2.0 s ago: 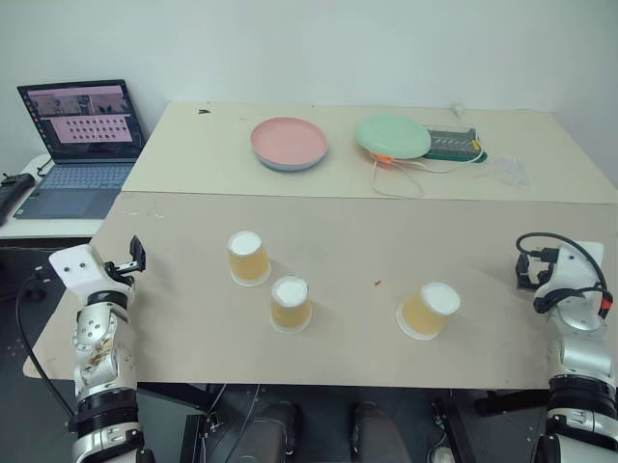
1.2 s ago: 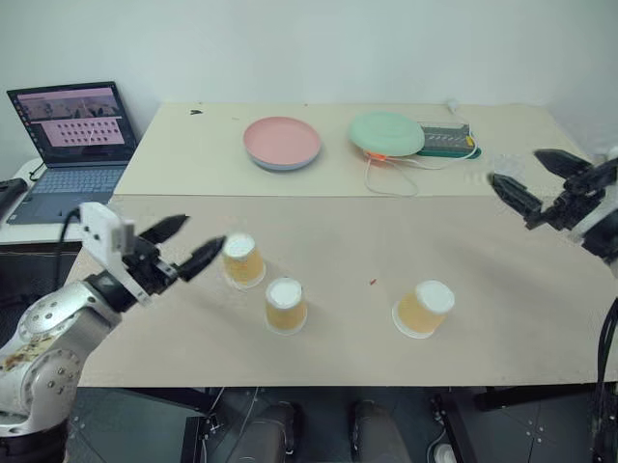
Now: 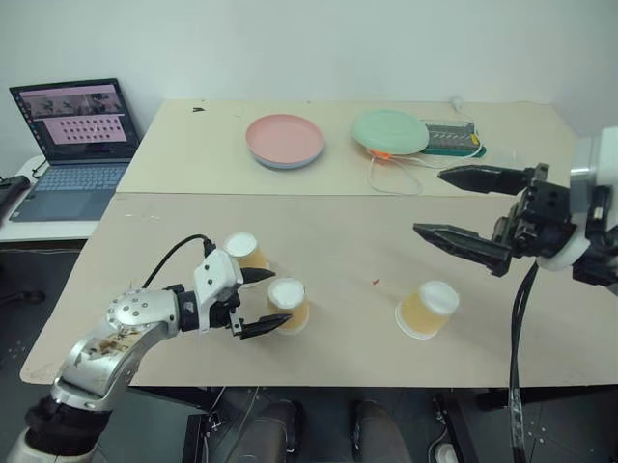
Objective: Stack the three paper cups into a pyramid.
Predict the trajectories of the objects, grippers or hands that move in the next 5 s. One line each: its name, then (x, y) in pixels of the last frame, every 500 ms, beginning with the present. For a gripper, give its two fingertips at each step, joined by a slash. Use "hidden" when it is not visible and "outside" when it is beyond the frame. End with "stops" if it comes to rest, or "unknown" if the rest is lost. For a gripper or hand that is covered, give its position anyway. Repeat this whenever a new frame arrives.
yellow paper cup: (287, 306) (287, 306) (289, 300) (291, 292) (341, 283) (362, 280) stops
yellow paper cup: (246, 259) (247, 258) (248, 258) (250, 258) (265, 254) (278, 252) (279, 252) (281, 252) (286, 251) (292, 245) (298, 244)
left gripper: (276, 274)/(293, 315) (287, 270)/(301, 312) (290, 268)/(302, 305) (294, 265)/(302, 297) (346, 256)/(355, 287) (370, 254)/(378, 283) (352, 223)/(367, 265) (308, 195)/(333, 232) (256, 228)/(290, 251) (257, 230)/(290, 250) (284, 222)/(312, 245)
right gripper: (437, 175)/(413, 227) (421, 210)/(403, 260) (406, 221)/(392, 273) (398, 226)/(385, 278) (399, 223)/(385, 274) (404, 220)/(387, 271) (405, 219)/(388, 270) (404, 218)/(387, 268) (400, 217)/(384, 267) (400, 215)/(384, 265) (404, 214)/(386, 262)

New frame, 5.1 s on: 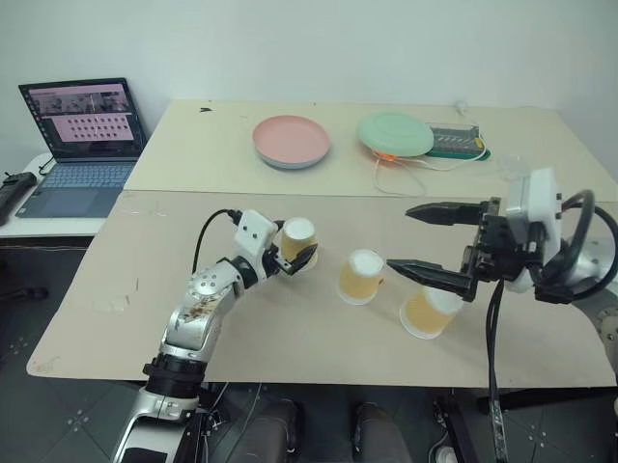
yellow paper cup: (299, 244) (297, 242) (294, 249) (288, 272) (315, 274) stops
yellow paper cup: (432, 311) (432, 311) (431, 310) (428, 309) (426, 308) (426, 308) (425, 307) (424, 307) (423, 306) (421, 303) (419, 300)
left gripper: (291, 221)/(318, 244) (289, 219)/(314, 240) (290, 227)/(307, 244) (288, 249)/(299, 270) (317, 252)/(326, 275) (315, 248)/(330, 287) (308, 240)/(321, 281) (301, 230)/(309, 275) (295, 222)/(299, 270) stops
right gripper: (405, 213)/(386, 261) (407, 214)/(387, 262) (407, 214)/(387, 262) (410, 211)/(389, 259) (421, 209)/(398, 258) (422, 212)/(399, 259) (438, 239)/(415, 282) (457, 272)/(434, 311) (470, 295)/(447, 331) (453, 281)/(429, 317) (434, 273)/(409, 310)

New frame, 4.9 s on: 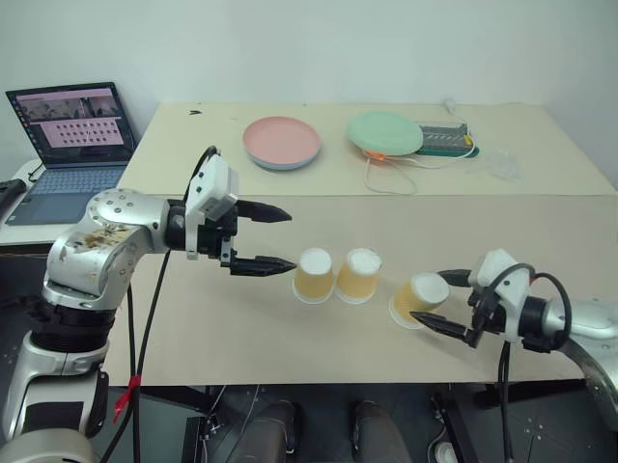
yellow paper cup: (419, 301) (420, 298) (409, 269) (397, 235) (348, 246) (341, 229) (341, 232) (340, 237) (340, 241) stops
left gripper: (293, 218)/(297, 266) (289, 228)/(295, 275) (288, 230)/(294, 277) (286, 233)/(294, 280) (283, 232)/(291, 280) (284, 232)/(292, 280) (284, 232)/(292, 280) (284, 232)/(292, 280) (284, 232)/(292, 280) (239, 216)/(265, 241) (192, 202)/(233, 206)
right gripper: (435, 274)/(409, 313) (432, 270)/(408, 302) (419, 240)/(402, 274) (407, 202)/(394, 245) (349, 212)/(346, 258) (343, 198)/(339, 239) (338, 201)/(336, 244) (333, 205)/(333, 251) (328, 208)/(331, 254) (436, 185)/(412, 211) (521, 175)/(476, 184)

